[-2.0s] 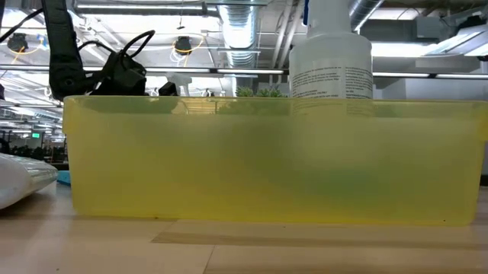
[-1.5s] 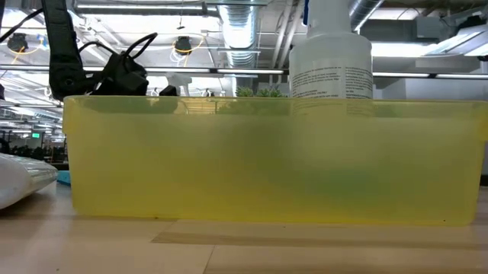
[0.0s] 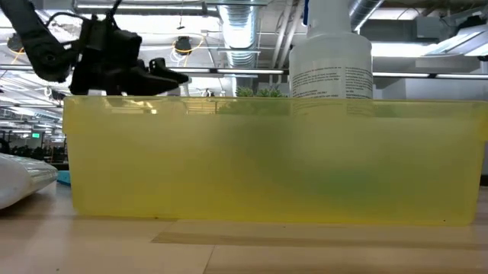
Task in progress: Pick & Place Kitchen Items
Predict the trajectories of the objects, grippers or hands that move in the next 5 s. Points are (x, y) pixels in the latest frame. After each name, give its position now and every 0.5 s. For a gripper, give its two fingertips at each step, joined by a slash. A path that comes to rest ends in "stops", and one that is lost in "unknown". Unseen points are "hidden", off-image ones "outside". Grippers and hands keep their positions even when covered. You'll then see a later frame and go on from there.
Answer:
robot's left gripper: (187, 78)/(178, 84) (180, 48)/(168, 48) (168, 70)/(152, 69) (138, 88)/(120, 86) (116, 74)/(97, 66) (100, 142)/(83, 147) (95, 164)/(80, 172) (97, 170)/(83, 177) (102, 180)/(90, 185) (98, 182)/(98, 182) (114, 112)/(114, 112)

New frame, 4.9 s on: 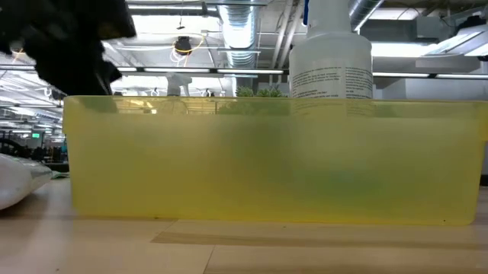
blue sponge: hidden hidden hidden (79, 71) (17, 32) hidden hidden hidden hidden hidden hidden
robot's left gripper: (118, 122)/(118, 122) (109, 84)/(109, 84) (104, 93)/(104, 93) (50, 18)/(50, 18) outside outside outside outside outside outside outside

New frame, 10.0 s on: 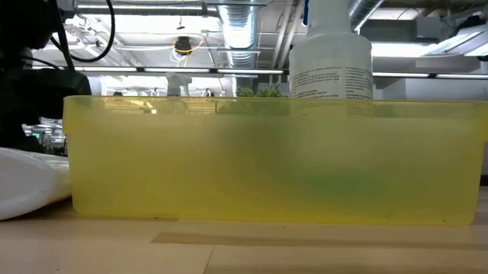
robot's left gripper: outside outside outside (87, 81)/(87, 81) (163, 94)/(163, 94) (178, 101)/(178, 101) (199, 113)/(199, 113) (192, 119)/(192, 119) (193, 118)/(193, 118) (192, 120)/(194, 118) (191, 122)/(195, 116)

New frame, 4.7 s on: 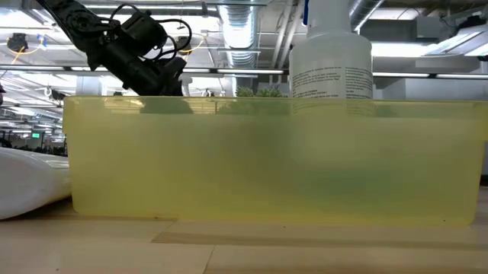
robot's left gripper: (191, 121)/(195, 117) (191, 122)/(195, 116) (192, 120)/(192, 120) (196, 107)/(196, 107) (193, 114)/(193, 114) (192, 117)/(194, 113) (188, 106)/(194, 96) (173, 98)/(176, 89) (177, 70)/(177, 60) stops

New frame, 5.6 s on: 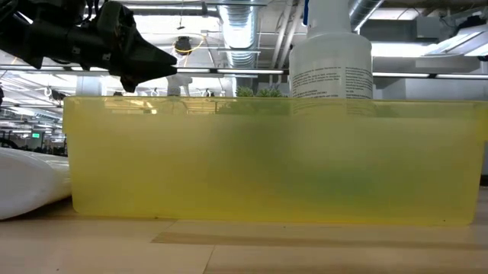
robot's left gripper: (176, 68)/(176, 60) (176, 69)/(176, 61) (176, 70)/(177, 62) (176, 73)/(176, 66) (176, 73)/(176, 66) (176, 73)/(176, 66) (175, 70)/(175, 62) (175, 70)/(175, 62) (176, 67)/(175, 59) (171, 72)/(175, 68) (140, 125)/(150, 125)
robot's right gripper: outside (441, 2)/(432, 21) outside/(436, 20) (459, 3)/(445, 23) outside outside outside (380, 29)/(378, 31) (400, 38)/(398, 41) stops

